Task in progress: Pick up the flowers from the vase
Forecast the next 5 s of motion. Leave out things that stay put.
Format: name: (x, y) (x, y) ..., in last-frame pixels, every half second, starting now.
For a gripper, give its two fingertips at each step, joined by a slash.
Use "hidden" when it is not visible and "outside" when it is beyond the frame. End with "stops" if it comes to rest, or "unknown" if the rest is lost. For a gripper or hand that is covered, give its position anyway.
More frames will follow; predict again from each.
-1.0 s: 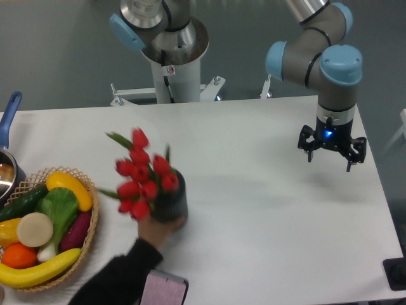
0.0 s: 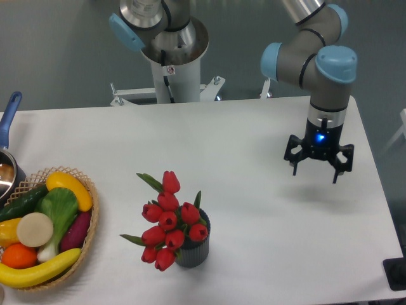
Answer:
red tulip bouquet: (171, 223) (171, 223) (171, 223) (171, 223) (171, 223) (169, 221) (174, 217) (180, 213) (185, 209) (202, 189) (246, 168)
gripper: (334, 178)/(298, 172) (296, 199)/(259, 186) (255, 210)/(218, 187) (213, 221)/(180, 194) (197, 232)/(168, 204) (181, 237)/(165, 221) (176, 230)/(176, 230) (175, 220)/(175, 220) (187, 215)/(187, 215) (194, 198)/(194, 198) (230, 185)/(230, 185)

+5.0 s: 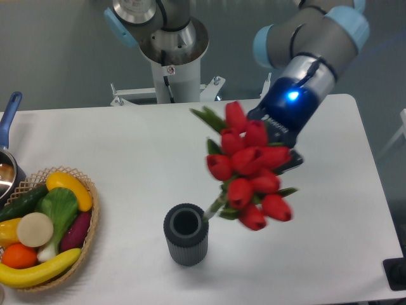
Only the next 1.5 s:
red tulip bouquet: (246, 168) (325, 156) (368, 179) (367, 186)
gripper: (230, 185)/(230, 185) (303, 169)/(303, 169) (356, 184)/(356, 184) (359, 176)/(359, 176)

